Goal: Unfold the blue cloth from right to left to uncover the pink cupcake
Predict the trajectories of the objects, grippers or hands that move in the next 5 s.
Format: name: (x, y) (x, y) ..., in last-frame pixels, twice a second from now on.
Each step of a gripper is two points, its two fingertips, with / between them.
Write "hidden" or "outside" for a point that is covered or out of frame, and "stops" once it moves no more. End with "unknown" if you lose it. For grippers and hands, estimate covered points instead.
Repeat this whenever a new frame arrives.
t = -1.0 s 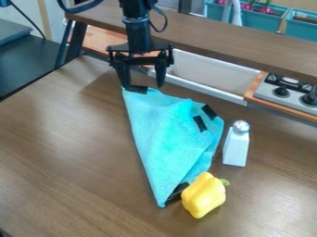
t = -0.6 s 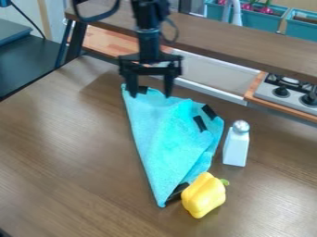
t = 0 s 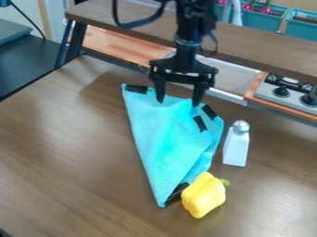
black robot gripper: (160, 102)/(195, 106) (173, 106)/(205, 108) (181, 112)/(212, 114) (189, 119)/(218, 120) (193, 123)/(221, 124) (190, 126)/(218, 127) (189, 130)/(217, 132) (190, 132)/(216, 133) (193, 134)/(208, 135) (199, 133)/(207, 133) (205, 103)/(212, 102)

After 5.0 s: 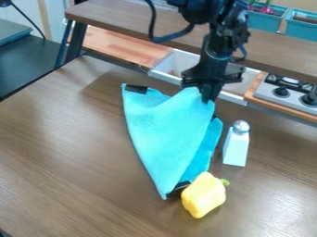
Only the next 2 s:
blue cloth: (169, 133) (168, 136) (166, 137) (157, 135) (149, 132)
black robot gripper: (205, 103)/(212, 102) (166, 98)/(173, 97) (129, 99)/(137, 97) (100, 102)/(107, 99) (79, 104)/(86, 101)

